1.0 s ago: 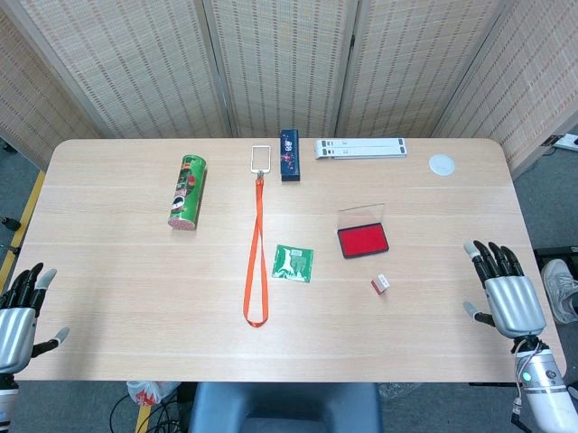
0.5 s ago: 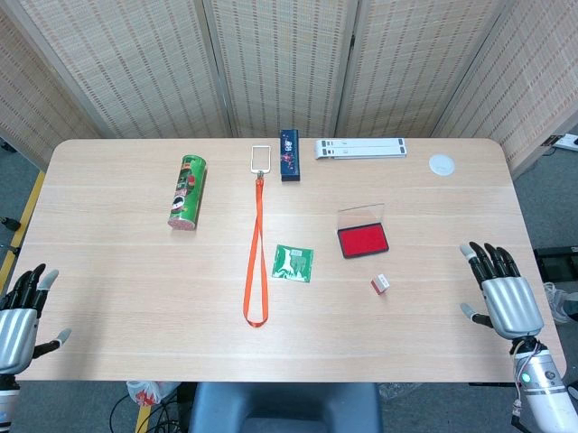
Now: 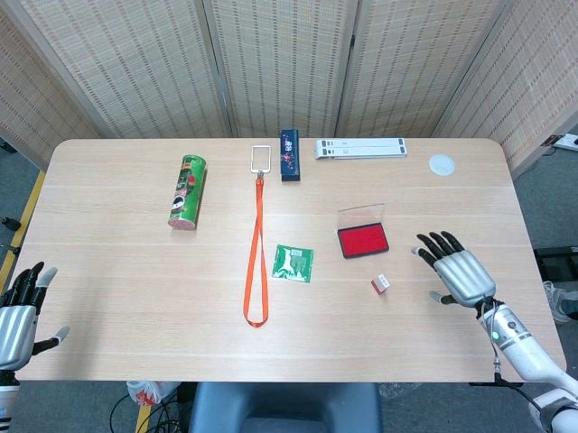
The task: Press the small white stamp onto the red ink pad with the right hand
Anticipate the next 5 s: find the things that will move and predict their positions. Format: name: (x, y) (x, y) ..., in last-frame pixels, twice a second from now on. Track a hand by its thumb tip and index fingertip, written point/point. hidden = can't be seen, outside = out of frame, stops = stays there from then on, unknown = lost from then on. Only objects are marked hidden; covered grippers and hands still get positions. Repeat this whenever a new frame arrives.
small white stamp: (380, 284) (380, 284) (380, 284) (381, 285) (380, 281) (379, 264) (381, 247) (377, 238) (374, 235) (374, 237) (371, 241)
right robot hand: (432, 293)/(414, 250) (410, 293)/(387, 258) (398, 294)/(376, 261) (392, 295)/(374, 268) (388, 289)/(376, 268) (387, 272)/(378, 254) (387, 255)/(380, 236) (381, 246)/(376, 227) (377, 242)/(373, 224) (377, 244)/(373, 225) (375, 248)/(370, 229)

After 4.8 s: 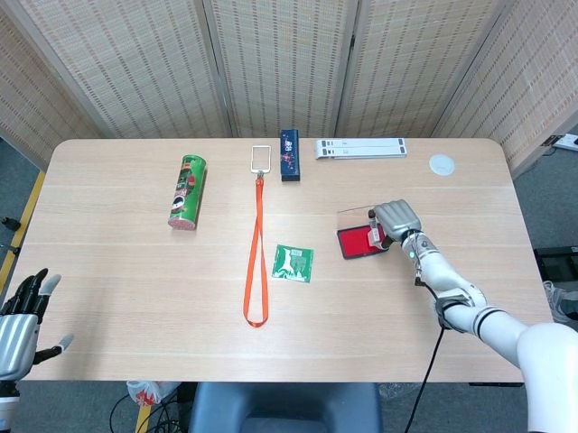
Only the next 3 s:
small white stamp: (373, 237) (368, 246) (364, 263) (364, 271) stops
right robot hand: (377, 244)/(372, 226) (373, 253)/(367, 234) (369, 269)/(361, 251) (370, 276)/(361, 259) (373, 278)/(358, 245) (384, 277)/(361, 230) (434, 275)/(423, 220)

